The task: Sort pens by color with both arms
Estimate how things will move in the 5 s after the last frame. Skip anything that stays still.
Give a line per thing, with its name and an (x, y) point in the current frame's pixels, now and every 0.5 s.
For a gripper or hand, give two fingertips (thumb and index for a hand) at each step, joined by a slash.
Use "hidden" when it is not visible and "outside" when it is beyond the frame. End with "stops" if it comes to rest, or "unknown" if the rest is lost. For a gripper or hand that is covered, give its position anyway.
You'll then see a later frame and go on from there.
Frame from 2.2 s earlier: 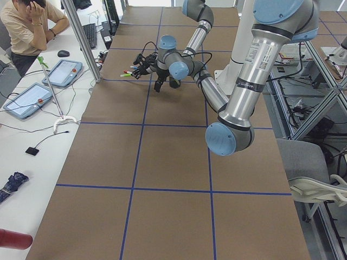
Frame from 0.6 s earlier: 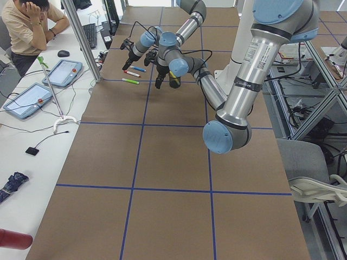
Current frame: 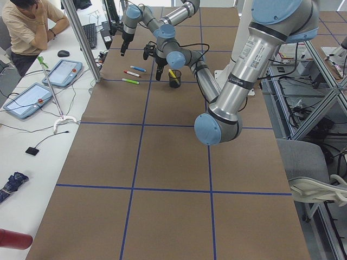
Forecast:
yellow marker: (174, 77) (174, 77) (174, 77) (174, 77) (174, 77) (174, 77) (174, 77) (174, 77) (174, 77) (174, 75) (171, 69)
hand on the left: (34, 8)/(36, 1) (32, 8)/(34, 2) (31, 9)/(31, 3) (29, 9)/(28, 2) (26, 10)/(25, 5) (23, 12)/(21, 10) (20, 12)/(16, 12) stops
robot's left gripper: (158, 80)/(161, 69) (161, 74)/(163, 64) (166, 70)/(169, 61) (167, 69)/(171, 63) (166, 71)/(170, 66) (168, 72)/(171, 68) (169, 73)/(172, 69) (169, 73)/(172, 69) (170, 72)/(171, 70) (170, 70)/(171, 69) (170, 64)/(171, 63)
robot's right gripper: (123, 56)/(127, 49) (127, 40)/(128, 34) (132, 30)/(132, 25) stops

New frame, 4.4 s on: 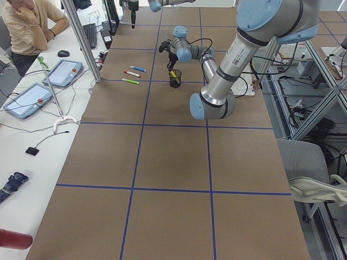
yellow marker: (175, 76) (171, 70) (168, 64) (164, 58) (152, 54) hidden hidden hidden (110, 79) (115, 80) (117, 81)
robot's left gripper: (170, 71)/(171, 70) (170, 65)/(171, 64) (168, 59)/(169, 57) (160, 52)/(161, 50) (149, 48)/(150, 46) (134, 51)/(135, 49) (119, 60)/(120, 58) (107, 69)/(108, 67) (107, 73)/(108, 72) (113, 75)/(114, 73) (114, 75)/(115, 74)

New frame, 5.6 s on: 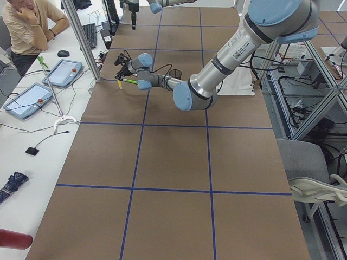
yellow marker: (119, 83) (123, 95) (124, 96) (124, 96) (124, 96) hidden (124, 96) stops
robot's left gripper: (116, 77)/(118, 75) (119, 82)/(124, 74) (120, 81)/(126, 71) (126, 84)/(132, 75) (127, 99)/(134, 91) (124, 123)/(133, 113) (126, 155)/(133, 140) (140, 180)/(143, 162) (145, 181)/(147, 162) (148, 179)/(151, 159) (148, 178)/(151, 158)
robot's right gripper: (135, 30)/(135, 25) (134, 30)/(134, 25) (134, 30)/(134, 25) (133, 27)/(134, 23) (134, 22)/(134, 18) (139, 16)/(138, 11) (150, 8)/(148, 4) (159, 0)/outside (162, 0)/outside stops

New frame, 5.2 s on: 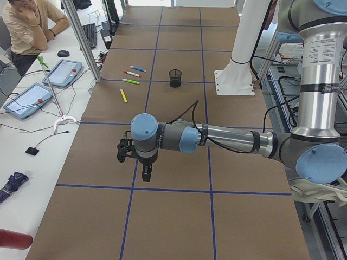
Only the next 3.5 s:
hand on the left: (24, 11)/(19, 14) (24, 12)/(19, 14) (23, 12)/(18, 14) (26, 12)/(22, 12) (30, 12)/(29, 7) (33, 26)/(32, 26) (36, 42)/(34, 48) (38, 51)/(35, 61)

